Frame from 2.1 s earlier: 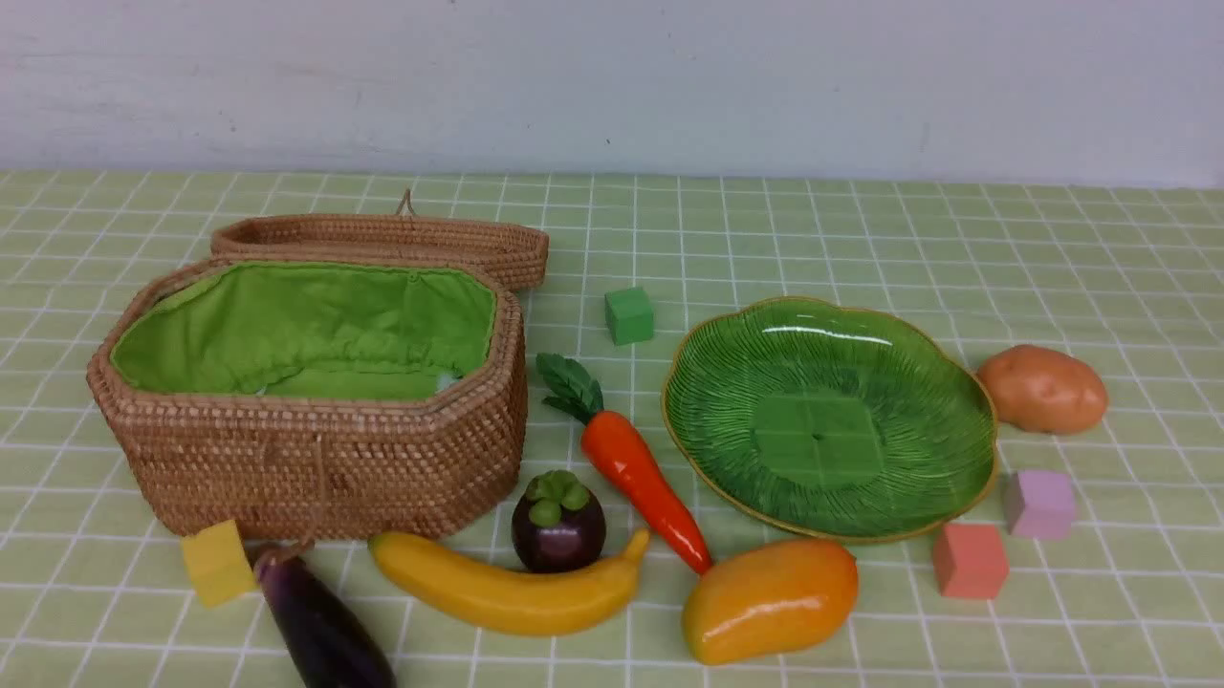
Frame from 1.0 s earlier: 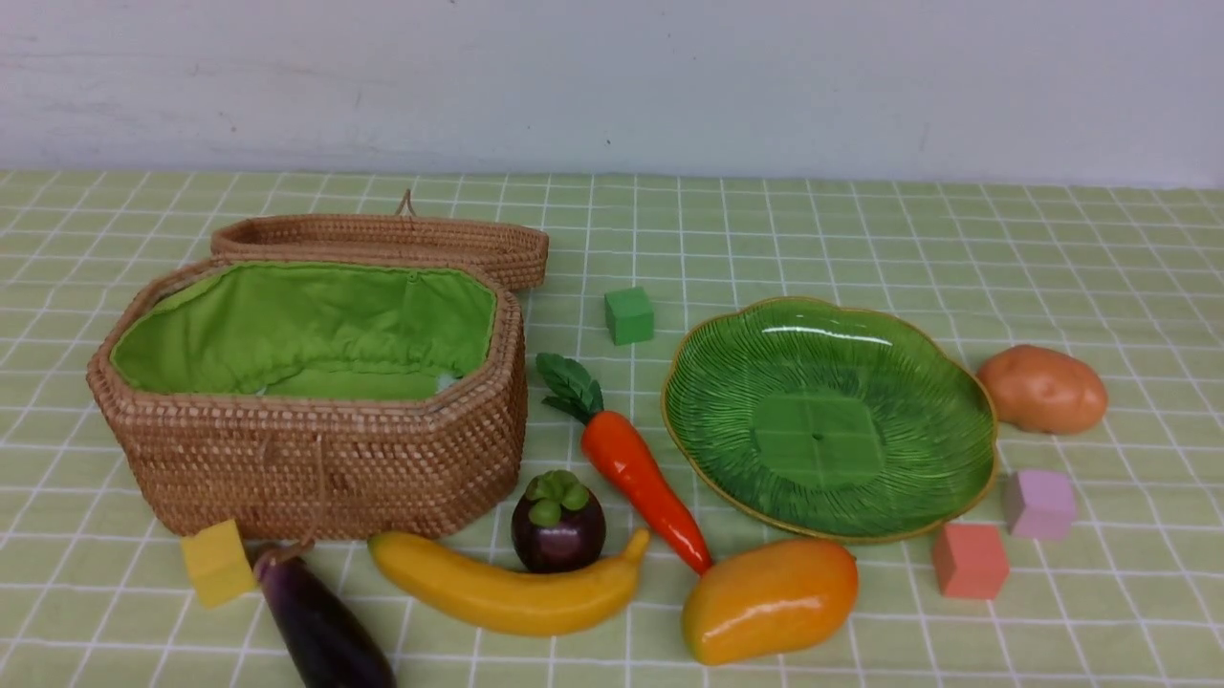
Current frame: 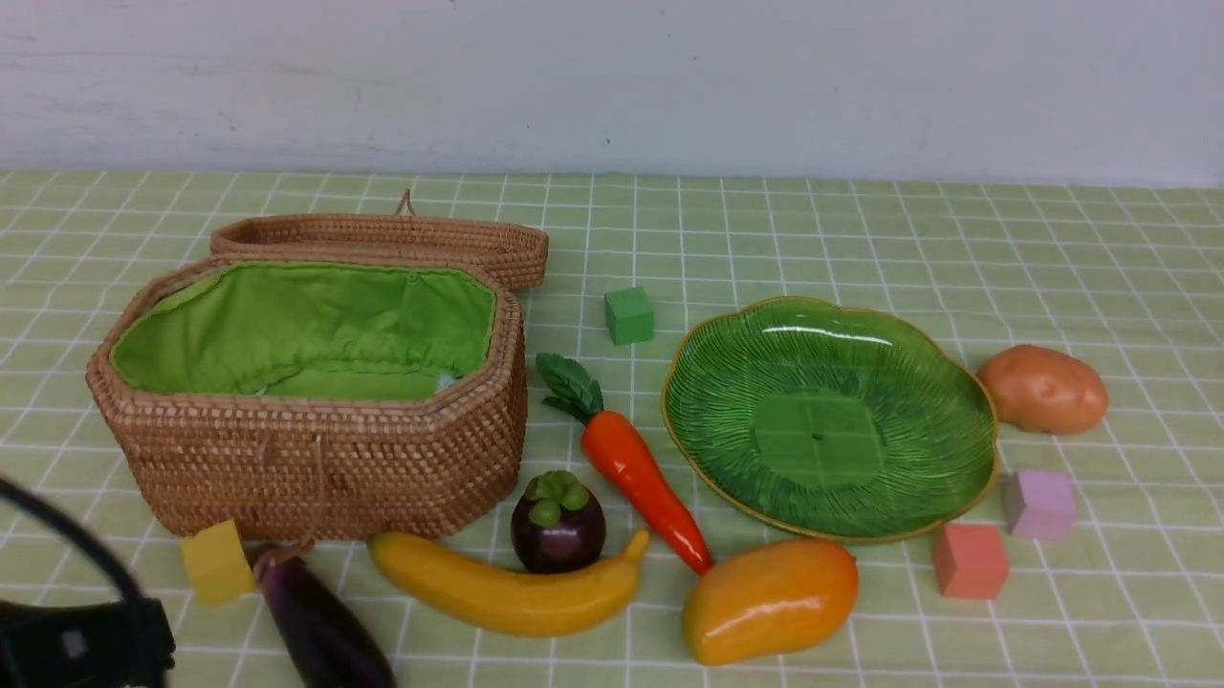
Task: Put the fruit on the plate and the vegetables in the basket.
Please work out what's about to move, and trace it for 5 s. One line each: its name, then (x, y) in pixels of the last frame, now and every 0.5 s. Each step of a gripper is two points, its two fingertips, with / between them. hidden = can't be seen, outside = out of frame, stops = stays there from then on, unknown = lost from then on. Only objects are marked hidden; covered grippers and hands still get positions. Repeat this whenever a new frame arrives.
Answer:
purple eggplant: (325, 629) (325, 629) hidden (325, 629) hidden hidden (143, 545) (196, 448) (283, 287) (294, 341) (337, 409)
robot's left gripper: (151, 632)/(151, 632) (209, 640)/(209, 640) outside/(351, 686) (283, 668)/(398, 635) outside/(383, 666) outside outside (210, 349)/(302, 364) (236, 280)/(268, 346) (235, 301)/(247, 365) (233, 277)/(252, 361)

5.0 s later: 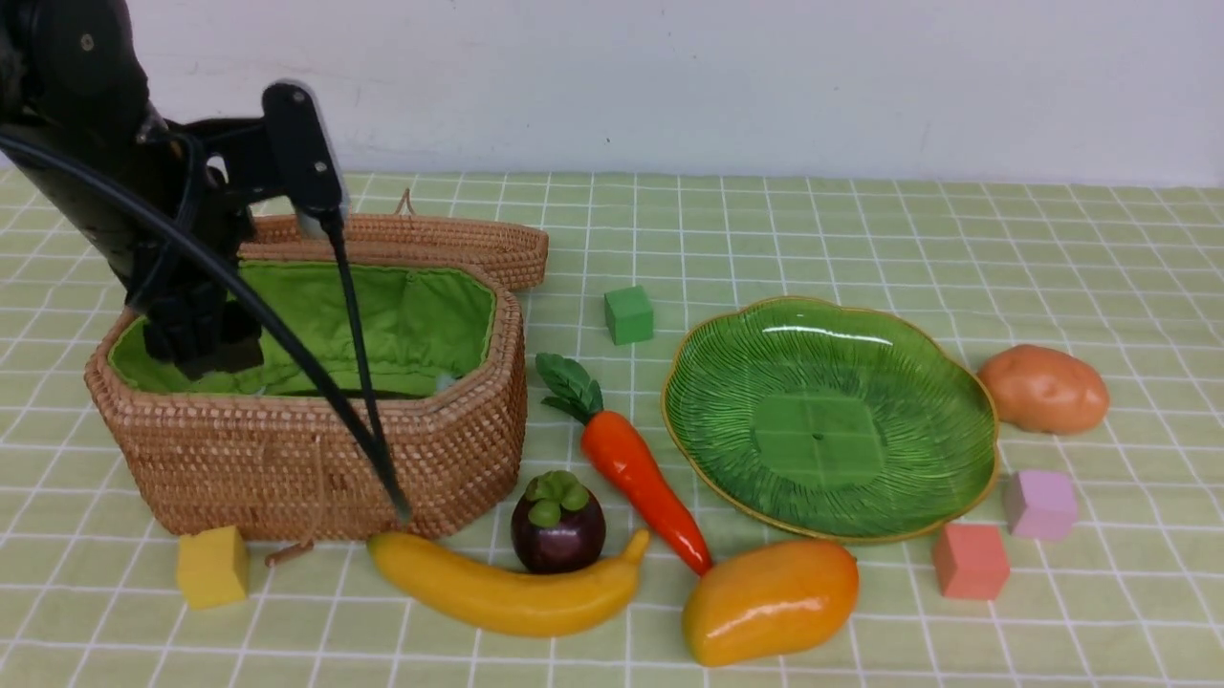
yellow banana: (511, 591) (511, 591) (511, 591) (511, 591) (511, 591) (511, 591) (471, 618) (549, 580) (683, 487) (767, 441) (800, 425)
robot's left gripper: (233, 277)/(252, 361) (431, 508)/(431, 508) (559, 614)/outside (543, 587)/(547, 681) (533, 582)/(533, 671) (533, 585)/(532, 663) (508, 615)/(510, 669) (601, 529)/(612, 591) (731, 458)/(740, 517) (806, 425)/(815, 476) (831, 419)/(843, 463)

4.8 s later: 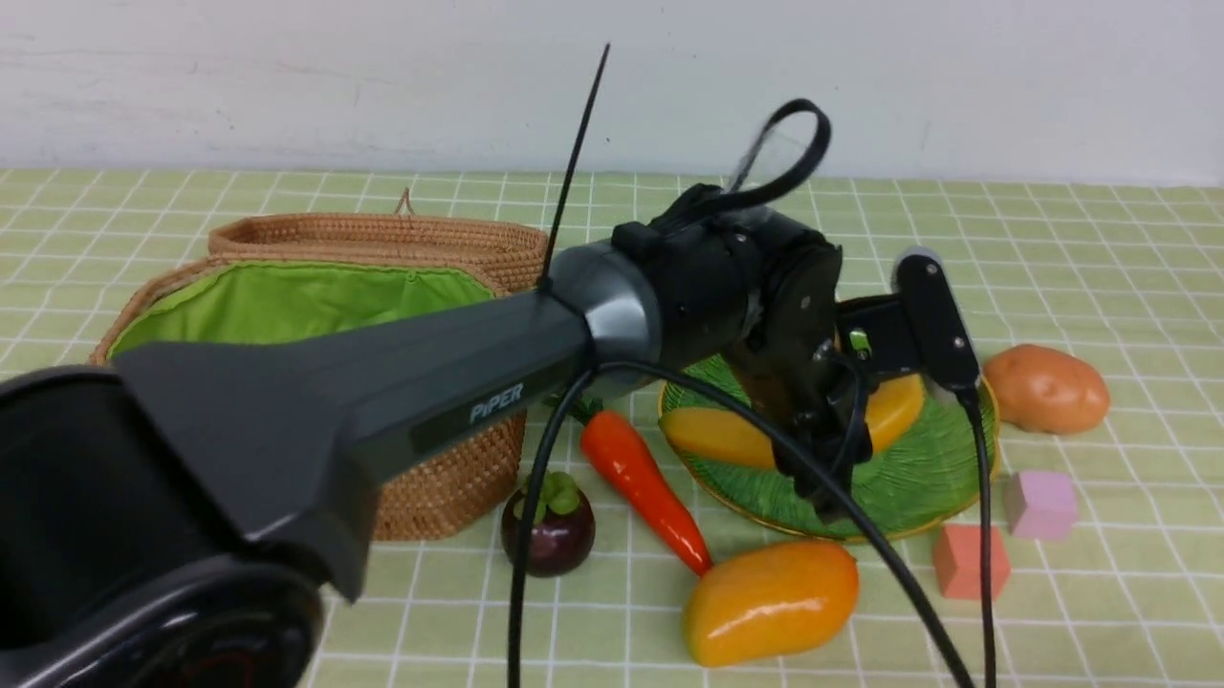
yellow banana: (796, 428) (807, 420) (829, 443) (842, 461) stops
robot's left gripper: (832, 428)/(844, 475) (849, 417)/(861, 462) (866, 389)/(898, 472) (869, 332)/(880, 343) (592, 479)/(592, 479) (533, 535)/(608, 560) (519, 516)/(623, 543) (510, 514)/(606, 539) (518, 521)/(610, 548) (519, 539)/(601, 566) (497, 545)/(574, 572)

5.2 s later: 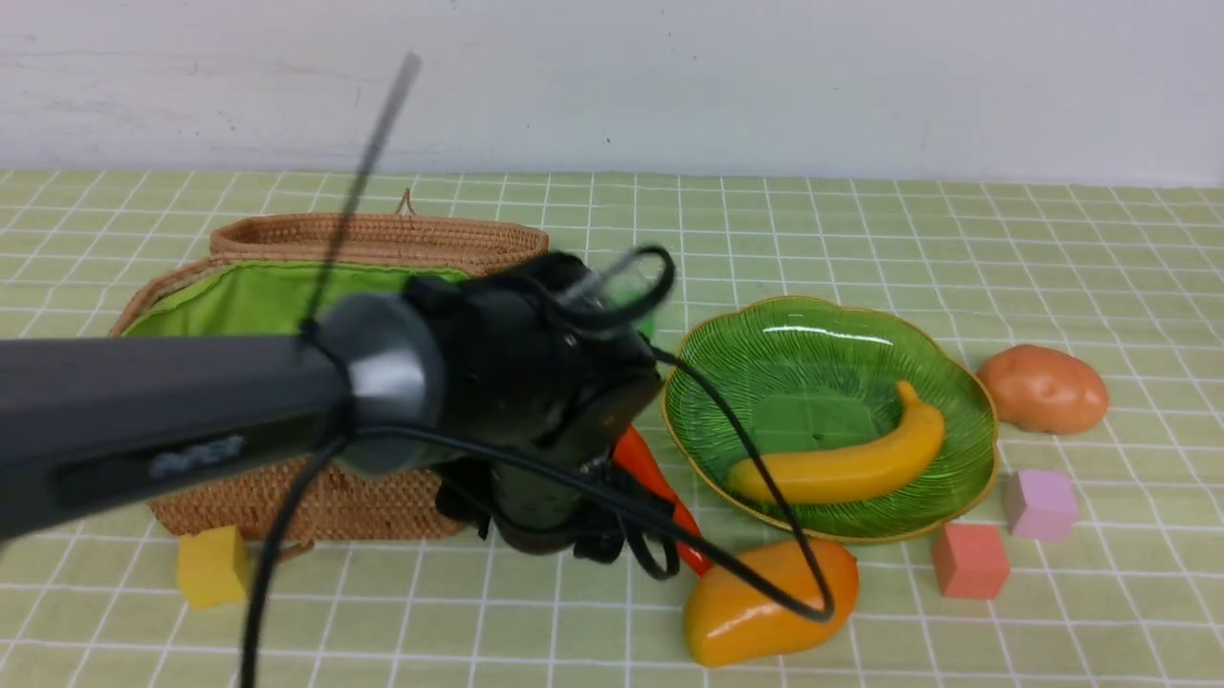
dark purple mangosteen: (535, 508) (732, 403) (812, 399) (797, 382) (782, 356) (779, 350) (778, 348) (778, 348) (778, 348) hidden hidden
orange mango: (771, 600) (771, 600) (773, 603) (775, 606) (775, 606) (775, 606) (775, 606) (775, 606) (776, 601) (786, 565) (796, 530)
robot's left gripper: (499, 520)/(580, 546) (690, 406)/(772, 440) (787, 417)/(856, 454) (777, 358)/(862, 401) (744, 169)/(744, 169) (452, 445)/(452, 445) (222, 683)/(222, 683) (184, 665)/(184, 665) (174, 678)/(174, 678) (176, 681)/(176, 681) (183, 671)/(183, 671)
robot's right gripper: outside outside outside outside outside (1094, 646)/(1108, 645) (1077, 461)/(1095, 460) (824, 587)/(832, 556) (767, 679)/(740, 563) outside/(750, 597) outside/(760, 613)

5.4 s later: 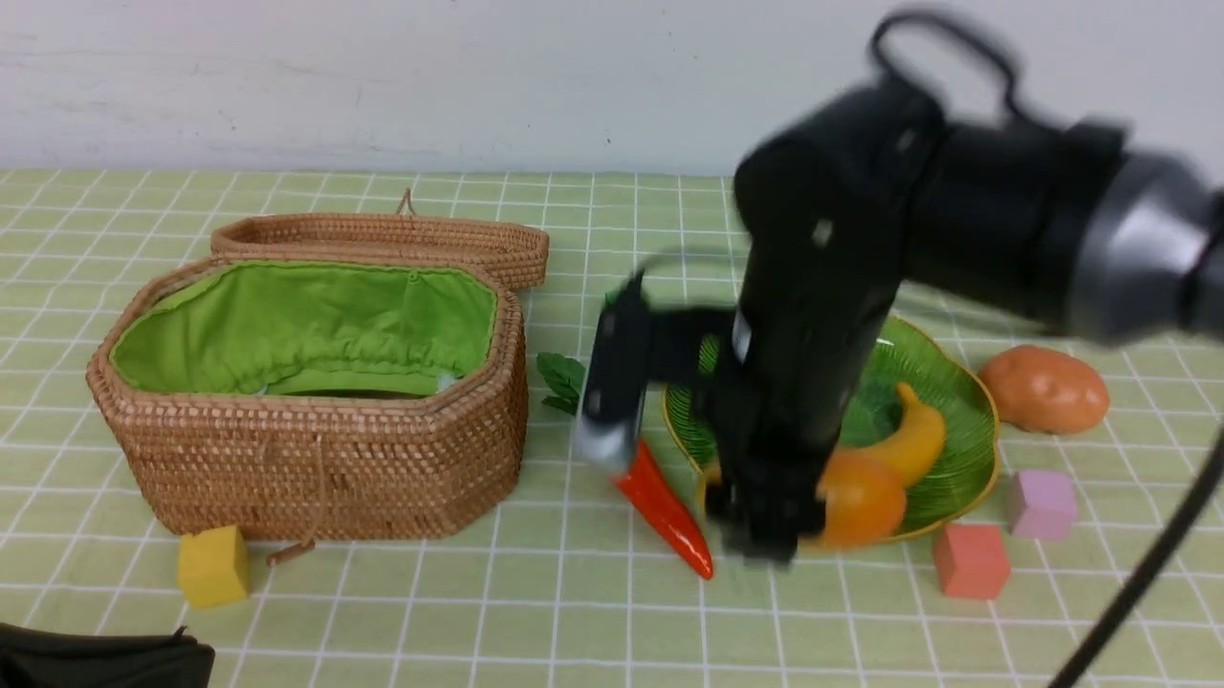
orange mango: (805, 499) (855, 325) (880, 367) (868, 383) (857, 399) (845, 415) stops
orange carrot with green leaves: (627, 464) (627, 464) (627, 464) (627, 464) (627, 464) (627, 464) (622, 470) (617, 475) (645, 420) (407, 183) (273, 268)
robot's left gripper: (187, 667)/(187, 667) (188, 664)/(188, 664) (187, 663)/(187, 663) (187, 662)/(187, 662) (189, 659)/(189, 659) (189, 659)/(189, 659) (189, 659)/(189, 659) (189, 659)/(189, 659) (184, 651)/(184, 651) outside outside
robot's right gripper: (740, 552)/(747, 466) (786, 337)/(824, 279) (810, 373)/(851, 304) (744, 387)/(795, 327) (603, 531)/(664, 494) (602, 525)/(660, 488) (614, 536)/(670, 498) (619, 537)/(655, 515) (642, 486)/(686, 469) (451, 278)/(486, 245) (343, 327)/(360, 285)

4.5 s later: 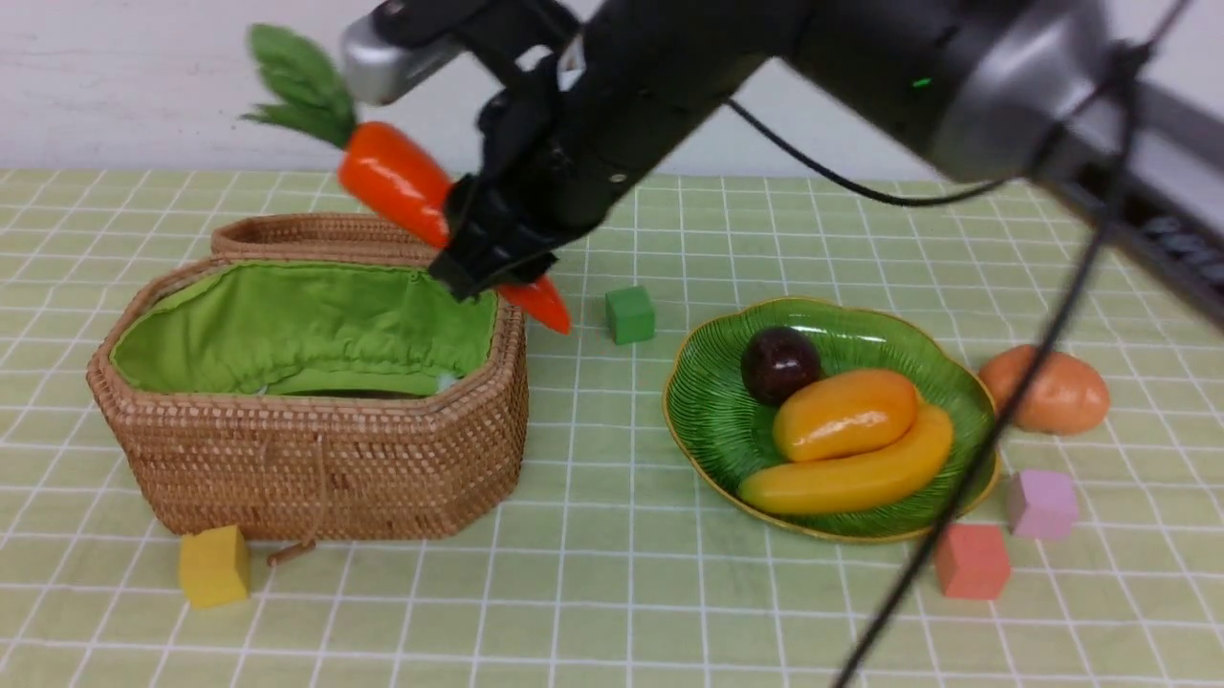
orange carrot with green leaves: (407, 183) (273, 268) hidden hidden hidden hidden hidden hidden hidden hidden hidden
brown potato: (1042, 388) hidden hidden (1042, 388) (1042, 388) (1042, 385) (1042, 382) (1042, 379) (1042, 389) (853, 340) (537, 248)
robot's left gripper: outside outside outside (295, 648)/(295, 648) (405, 660)/(405, 660) (389, 643)/(389, 643) (389, 643)/(389, 643) (389, 646)/(389, 646) (389, 646)/(389, 646) (374, 628)/(374, 628) outside
robot's right gripper: (451, 278)/(486, 245) (343, 327)/(360, 285) (344, 328)/(381, 230) (611, 157)/(631, 130) (1078, 295)/(1100, 289) (1049, 406)/(1091, 353) (1024, 421)/(1055, 364) (1013, 429)/(1045, 375) (1013, 430)/(1051, 381) (1036, 377)/(1099, 339) (580, 265)/(653, 213)

